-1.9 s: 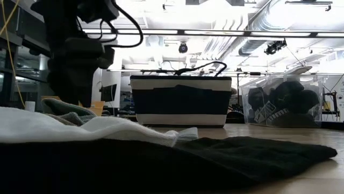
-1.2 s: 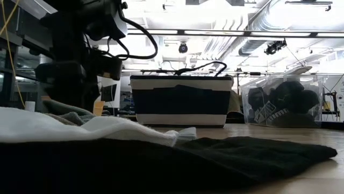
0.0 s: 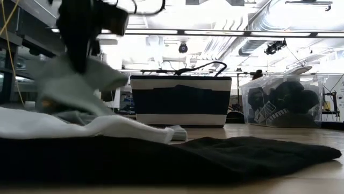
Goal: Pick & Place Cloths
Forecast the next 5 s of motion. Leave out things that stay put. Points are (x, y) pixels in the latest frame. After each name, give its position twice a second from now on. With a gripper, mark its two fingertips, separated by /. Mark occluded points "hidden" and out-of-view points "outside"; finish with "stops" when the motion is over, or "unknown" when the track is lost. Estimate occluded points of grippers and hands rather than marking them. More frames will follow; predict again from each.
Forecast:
pale green ribbed sock: (86, 92) (110, 48) (111, 46) (113, 44) (90, 57) (61, 75) (40, 100) (54, 124) stops
light grey sock with tag: (70, 120) (99, 92) (104, 82) (109, 72) (95, 78) (77, 87) (62, 98) (62, 102) stops
dark grey short sock: (80, 119) (90, 89) (94, 98) (97, 108) hidden hidden hidden hidden hidden hidden hidden
white sock with tag: (73, 127) (75, 121) (83, 121) (90, 122) stops
black sock: (153, 159) (180, 141) (173, 138) (165, 136) stops
robot's left gripper: (81, 74)/(81, 74) (108, 20)/(108, 20) outside outside outside outside (20, 29)/(11, 21) (87, 41)/(82, 31) (71, 77)/(81, 69) (52, 98)/(61, 98) (49, 96)/(50, 96)

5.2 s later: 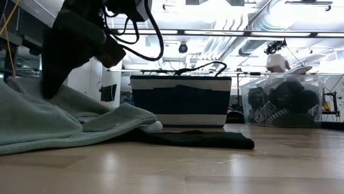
pale green ribbed sock: (54, 124) (62, 129) stops
light grey sock with tag: (62, 101) (97, 65) (121, 54) (120, 46) (103, 58) (83, 78) (80, 91) (76, 99) (71, 103) (67, 107) (67, 107)
robot's left gripper: (45, 94)/(45, 94) (84, 36)/(84, 36) (111, 6)/(111, 6) (115, 9)/(115, 9) (104, 27)/(104, 27) (80, 52)/(80, 52) (77, 75)/(77, 75) (73, 90)/(73, 90) (66, 91)/(71, 94) (78, 87)/(90, 86) (87, 85)/(98, 82)

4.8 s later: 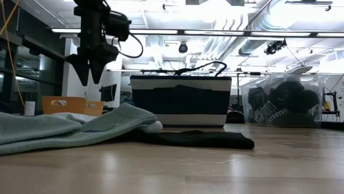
dark grey short sock: hidden hidden hidden hidden (90, 112) (96, 103) (102, 96) (106, 95) (106, 99) hidden hidden
white sock with tag: (91, 122) (91, 122) (91, 122) (91, 122) (90, 121) (86, 116) (86, 113) (88, 113) (89, 114) (91, 121) (91, 121)
robot's left gripper: (84, 85)/(95, 83) (83, 99)/(94, 97) (71, 119)/(84, 118) (77, 125)/(84, 125) (75, 121)/(75, 121) (87, 88)/(87, 87) (91, 86)/(93, 85) (98, 83)/(98, 83) (95, 87)/(99, 85) (94, 93)/(105, 90) (96, 114)/(106, 116)

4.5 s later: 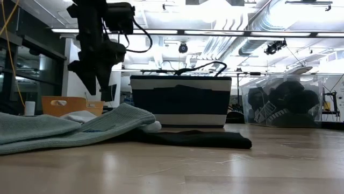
dark grey short sock: hidden hidden hidden (81, 105) (91, 71) (90, 53) (74, 81) (71, 101) hidden hidden hidden
robot's left gripper: (94, 93)/(105, 90) (96, 114)/(106, 116) (94, 126)/(97, 127) (83, 107)/(83, 107) (92, 63)/(92, 63) (91, 37)/(91, 37) (74, 71)/(74, 71) (75, 97)/(75, 97) (76, 106)/(78, 107) (72, 100)/(83, 102) (73, 89)/(86, 85)

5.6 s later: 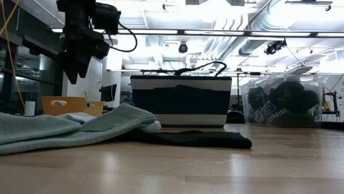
white sock with tag: (91, 122) (91, 122) (91, 122) (91, 122) (91, 122) (91, 122) (90, 121) (80, 100) (91, 51) (99, 42) (102, 59)
black sock: (162, 135) (162, 135) (162, 135) (162, 135) (162, 135) (162, 135) (159, 135) (150, 134) stops
robot's left gripper: (73, 83)/(82, 76) (65, 79)/(75, 73) (61, 74)/(71, 68) (56, 92)/(64, 88) (55, 117)/(61, 119) (54, 131)/(60, 136) (55, 134)/(55, 134) (68, 84)/(68, 84) (85, 31)/(85, 31) (97, 26)/(97, 26) (97, 43)/(97, 43)

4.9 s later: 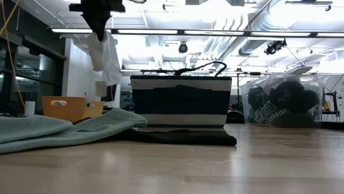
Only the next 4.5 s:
white sock with tag: (104, 57) (92, 68) (71, 84) (74, 94) (78, 101) (78, 105) stops
robot's left gripper: (99, 40)/(99, 40) (88, 52)/(88, 52) (58, 72)/(58, 72) (74, 82)/(74, 82) (81, 97)/(81, 97) (76, 105)/(76, 105) (78, 107)/(78, 107) (72, 105)/(81, 108) (75, 95)/(85, 97) (81, 83)/(83, 83)

